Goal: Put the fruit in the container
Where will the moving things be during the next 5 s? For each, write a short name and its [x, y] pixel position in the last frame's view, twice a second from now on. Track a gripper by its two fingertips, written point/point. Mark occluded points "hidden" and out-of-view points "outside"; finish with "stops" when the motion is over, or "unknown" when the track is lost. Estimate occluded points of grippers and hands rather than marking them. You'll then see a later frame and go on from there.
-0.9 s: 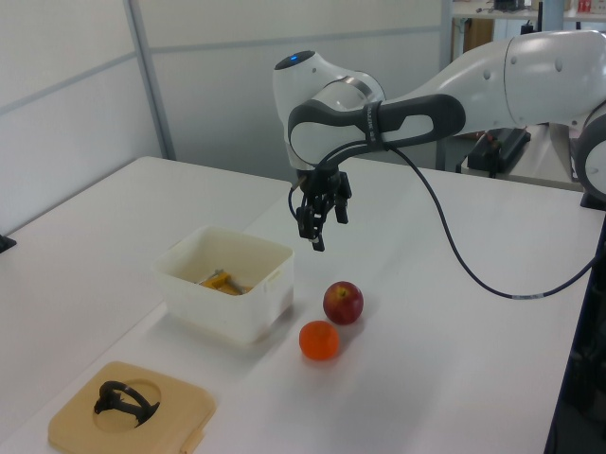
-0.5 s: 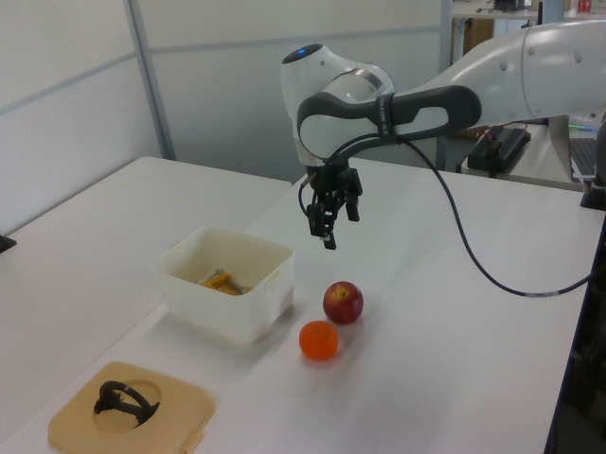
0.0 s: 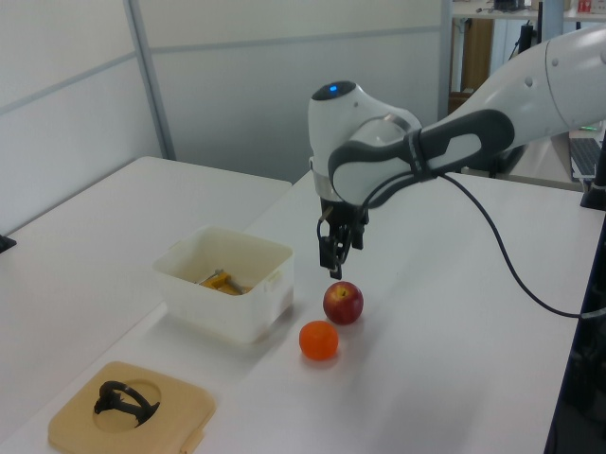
red apple: [343, 303] [343, 303] [343, 302] [339, 287] [309, 238] [271, 236] [254, 266] [260, 283] stops
gripper: [357, 248]/[337, 276] [348, 275]/[329, 302] [351, 283]/[337, 311] [352, 274]/[338, 300] [320, 223]/[301, 243] [284, 222]/[262, 240] [268, 246]/[241, 264] [305, 240]/[280, 264] [328, 294]/[309, 324] [338, 316]/[323, 349] [332, 325]/[318, 360]

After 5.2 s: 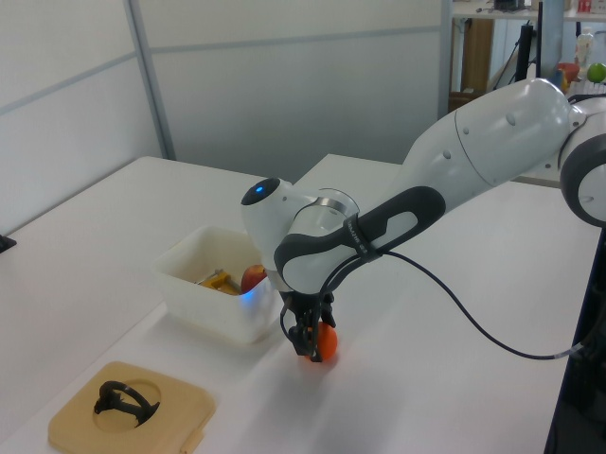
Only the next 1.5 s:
orange: [318, 341] [312, 334] [283, 277] [258, 248]
gripper: [330, 327]/[317, 360] [323, 322]/[312, 350] [299, 271]/[281, 294] [273, 243]/[252, 262]

